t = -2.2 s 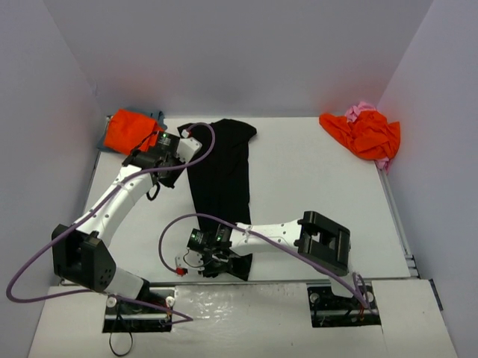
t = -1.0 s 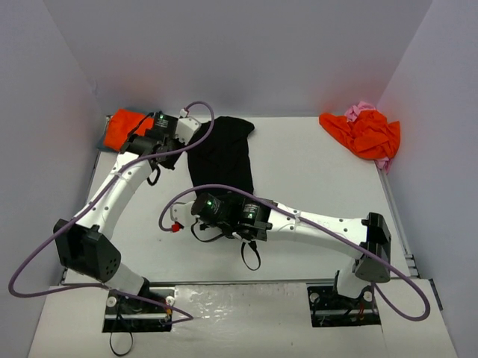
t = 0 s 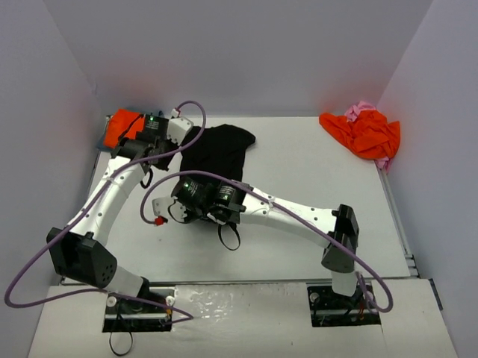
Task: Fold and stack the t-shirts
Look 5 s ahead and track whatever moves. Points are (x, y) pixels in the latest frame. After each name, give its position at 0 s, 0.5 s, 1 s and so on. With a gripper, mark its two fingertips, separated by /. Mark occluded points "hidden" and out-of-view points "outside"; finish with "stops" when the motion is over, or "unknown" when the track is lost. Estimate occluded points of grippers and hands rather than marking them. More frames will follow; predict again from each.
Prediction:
robot's left gripper: (163, 159)/(166, 161) (164, 161)/(167, 162) (161, 162)/(165, 164) (166, 149)/(169, 151) (177, 171)/(180, 173) (84, 142)/(92, 140) (85, 146)/(94, 144) (117, 192)/(118, 192) (116, 195)/(117, 194) (111, 190)/(112, 189) (105, 181)/(106, 181)
robot's right gripper: (202, 200)/(202, 197) (210, 168)/(210, 166) (198, 140)/(199, 122) (214, 104)/(219, 85) (226, 176)/(235, 153) (204, 226)/(209, 199) (207, 230)/(210, 203) (204, 223)/(207, 197) (206, 211)/(206, 209) (207, 209)/(207, 207) (205, 161)/(205, 159)

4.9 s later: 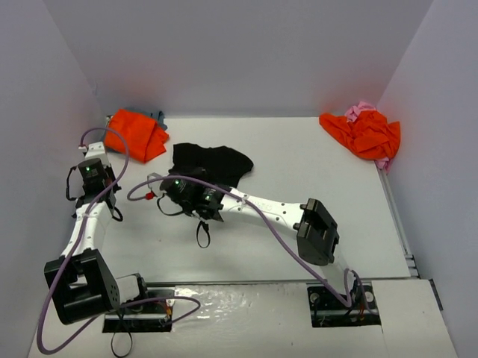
black t-shirt: (209, 173) (212, 160) (211, 161) (205, 159) (201, 157) stops
robot's left gripper: (105, 182)/(107, 181) (105, 183)/(107, 183) (106, 185)/(107, 185) (104, 183)/(105, 183) (103, 183)/(105, 183) (106, 187)/(107, 187) (109, 180)/(110, 180) (153, 159)/(160, 163) (164, 160)/(170, 166) (155, 143)/(164, 144) (173, 162)/(182, 161)
robot's right gripper: (200, 171)/(200, 168) (218, 139)/(218, 137) (215, 147)/(215, 145) (190, 137)/(191, 135) (186, 135)/(187, 134) (208, 140)/(212, 119) (203, 119)/(207, 100) (269, 112)/(278, 87) (315, 145)/(334, 125) (244, 168)/(253, 162) (239, 168)/(246, 170)

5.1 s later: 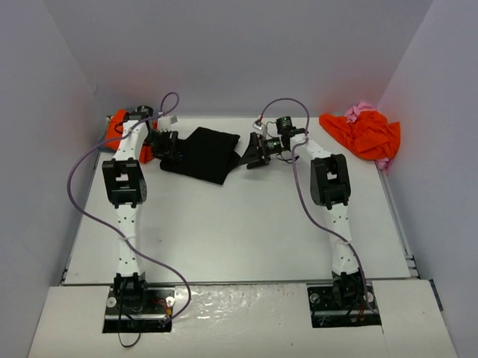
black t-shirt: (202, 155) (202, 155) (202, 155) (202, 155) (203, 158) (203, 160) (200, 155) (194, 152) (196, 149) (159, 131) (131, 128)
robot's left gripper: (172, 162)/(180, 162) (156, 154)/(167, 155) (156, 165)/(167, 166) (168, 164)/(177, 163) (190, 169)/(194, 163) (192, 172)/(193, 170) (188, 163)/(190, 162) (176, 155)/(179, 154) (176, 159)/(179, 159) (147, 126)/(151, 127) (94, 118)/(98, 119)
robot's right gripper: (239, 165)/(246, 168) (234, 162)/(241, 166) (230, 163)/(238, 167) (231, 164)/(238, 168) (216, 167)/(223, 171) (217, 175)/(217, 176) (217, 164)/(219, 163) (206, 159)/(214, 151) (228, 165)/(244, 155) (235, 168)/(251, 158) (232, 170)/(248, 159)

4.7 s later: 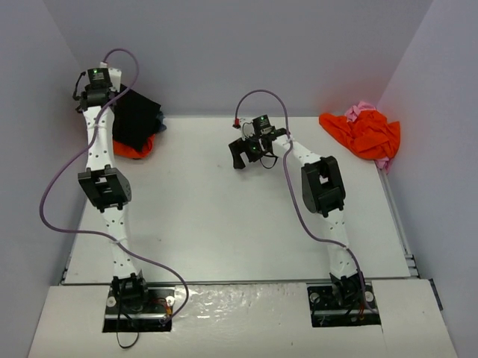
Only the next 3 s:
black t-shirt: (133, 119) (131, 131) stops
robot's left gripper: (103, 115)/(110, 116) (90, 130)/(117, 131) (105, 149)/(108, 148) (140, 187)/(141, 187) (133, 190)/(159, 189) (130, 189)/(156, 186) (129, 188)/(155, 185)
robot's right gripper: (234, 169)/(250, 158) (229, 173)/(245, 161) (282, 144)/(307, 135) (321, 170)/(346, 171) (336, 164)/(362, 168) (312, 187)/(336, 187) (314, 183)/(339, 184)

